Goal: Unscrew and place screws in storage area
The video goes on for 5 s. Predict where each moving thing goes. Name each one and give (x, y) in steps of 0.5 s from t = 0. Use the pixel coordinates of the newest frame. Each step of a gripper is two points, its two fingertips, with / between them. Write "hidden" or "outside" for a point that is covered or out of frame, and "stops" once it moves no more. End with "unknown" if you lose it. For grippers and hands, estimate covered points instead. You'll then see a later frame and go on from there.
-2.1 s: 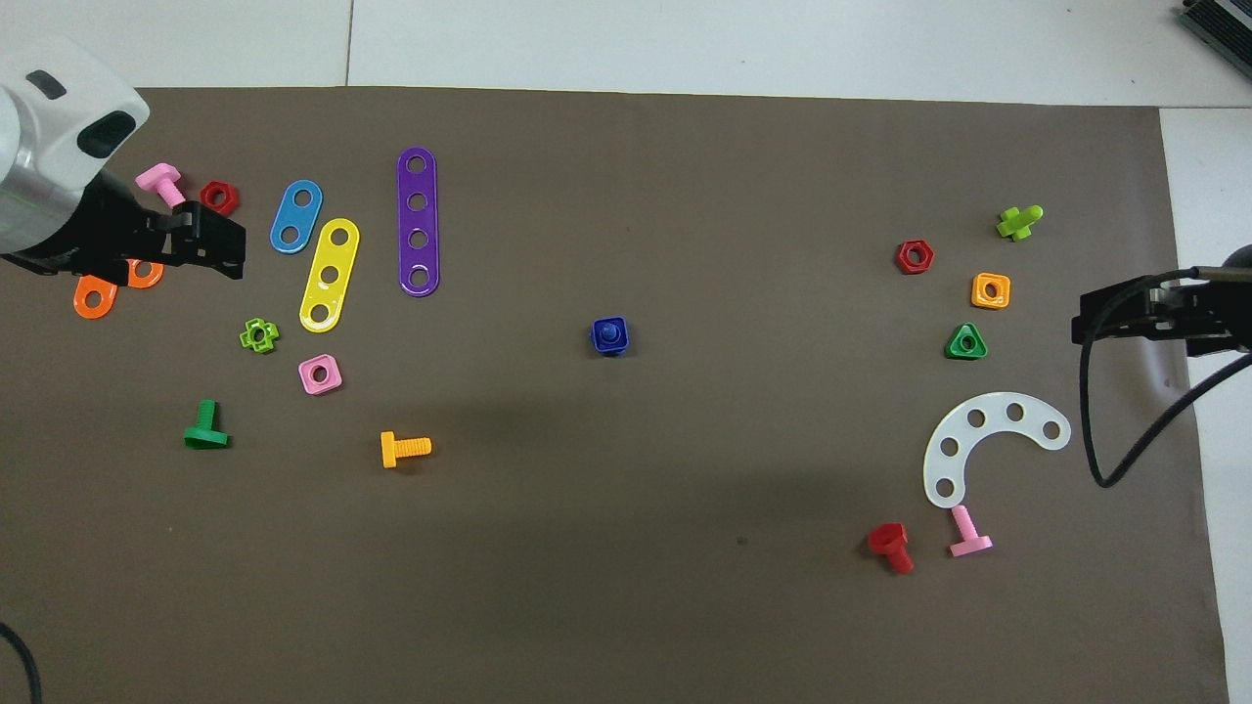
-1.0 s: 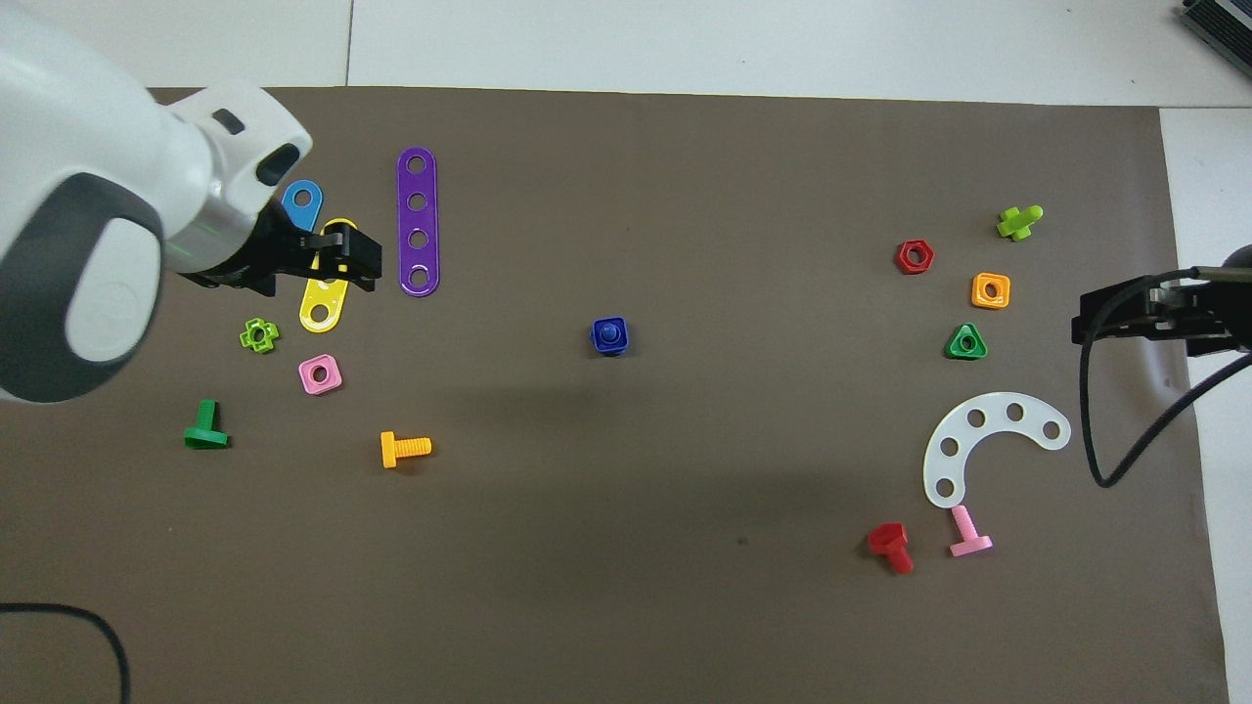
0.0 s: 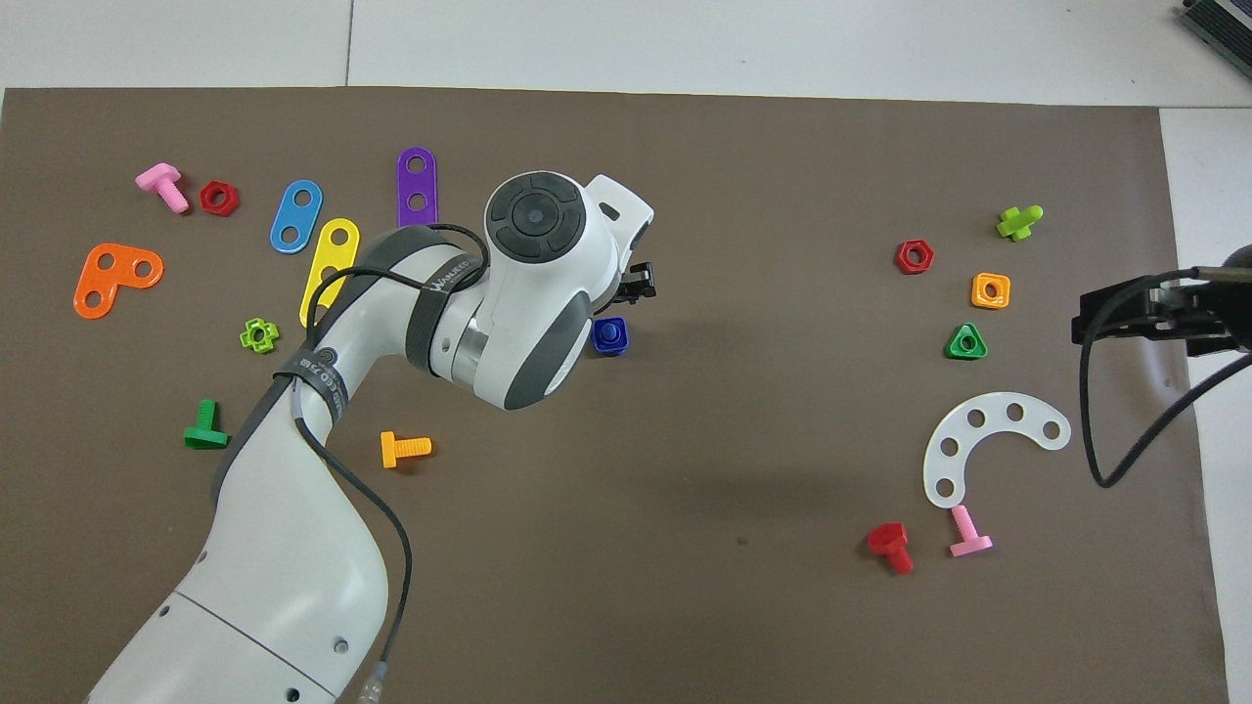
blue square nut: (610, 334) (610, 334) (610, 334) hidden (610, 334) hidden (542, 287) (399, 273) (395, 313) (405, 332) (405, 332)
robot's left gripper: (628, 292)/(566, 303) (638, 320)/(581, 327) (633, 325)/(582, 331) (635, 330)/(589, 336) (628, 331)/(595, 335) (623, 326)/(589, 330) (555, 278)/(520, 286) (419, 271)/(383, 272) (414, 325)/(379, 324) (402, 293)/(331, 294) (267, 248)/(185, 256)
robot's right gripper: (1192, 341)/(1082, 329) (1192, 341)/(1082, 329) (1192, 341)/(1082, 329) (1192, 341)/(1082, 329) (1192, 341)/(1082, 329) (1192, 341)/(1082, 329) (1192, 341)/(1082, 329) (1192, 341)/(1082, 329) (1194, 341)/(1085, 329) (1156, 340)/(1051, 333) (875, 299)/(788, 288)

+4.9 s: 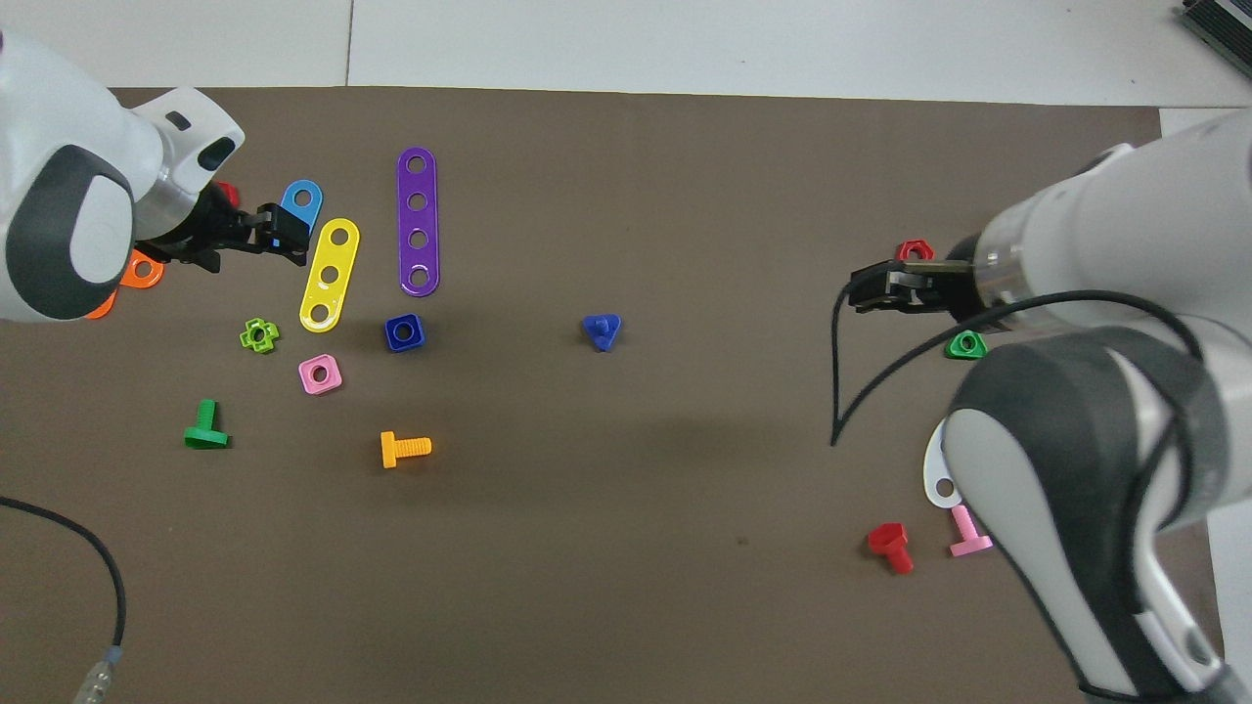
blue triangular-head screw: (603, 330) (603, 330) (603, 330) hidden hidden hidden hidden (861, 297) (910, 334) (912, 349) (906, 354)
robot's left gripper: (298, 254)/(218, 261) (216, 262)/(128, 265) (182, 243)/(82, 244) (185, 290)/(78, 287) (188, 296)/(82, 293) (181, 291)/(75, 289) (169, 291)/(63, 290) stops
robot's right gripper: (960, 310)/(866, 301) (695, 313)/(621, 302) (624, 306)/(566, 298) (620, 332)/(574, 328) (616, 331)/(578, 328) (607, 329)/(593, 328) (641, 292)/(626, 290) (860, 286)/(845, 285) (923, 327)/(909, 327) (927, 344)/(914, 344) (965, 319)/(909, 319)

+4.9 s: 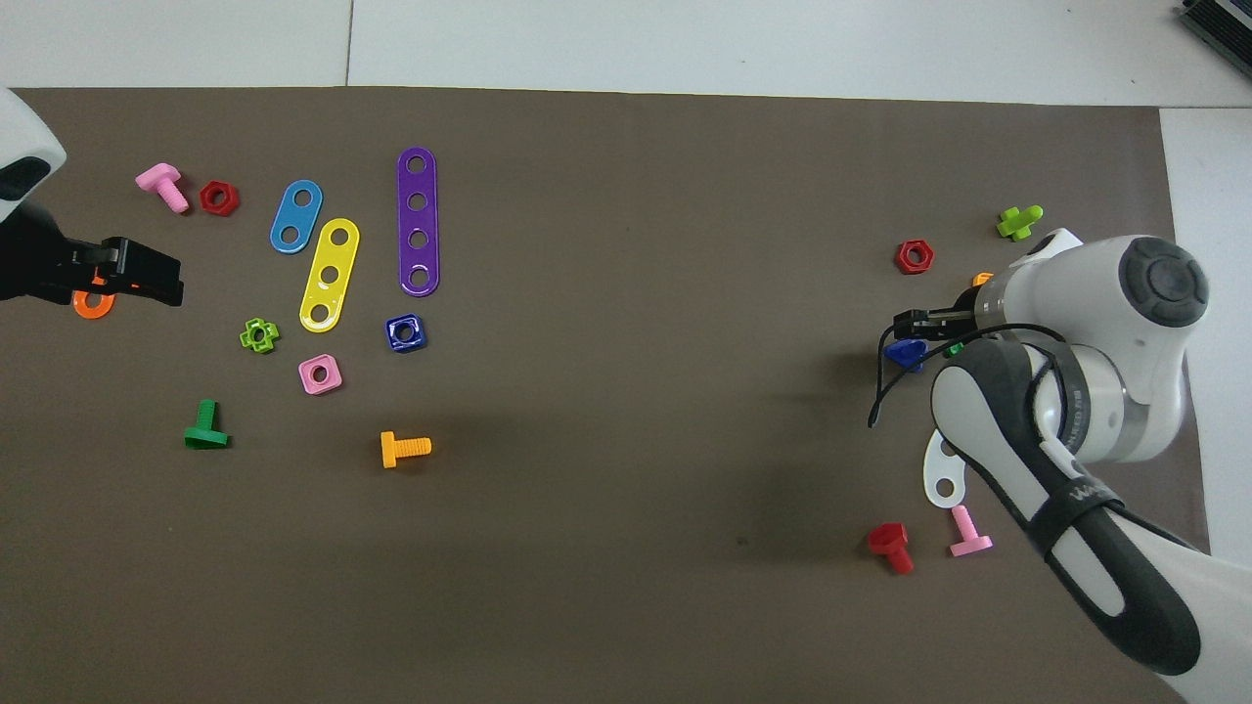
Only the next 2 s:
robot's right gripper: (952, 330)/(904, 330) (1105, 292)/(1016, 287) (1239, 345)/(1128, 332) (1239, 349)/(1128, 337) (1228, 348)/(1116, 340)

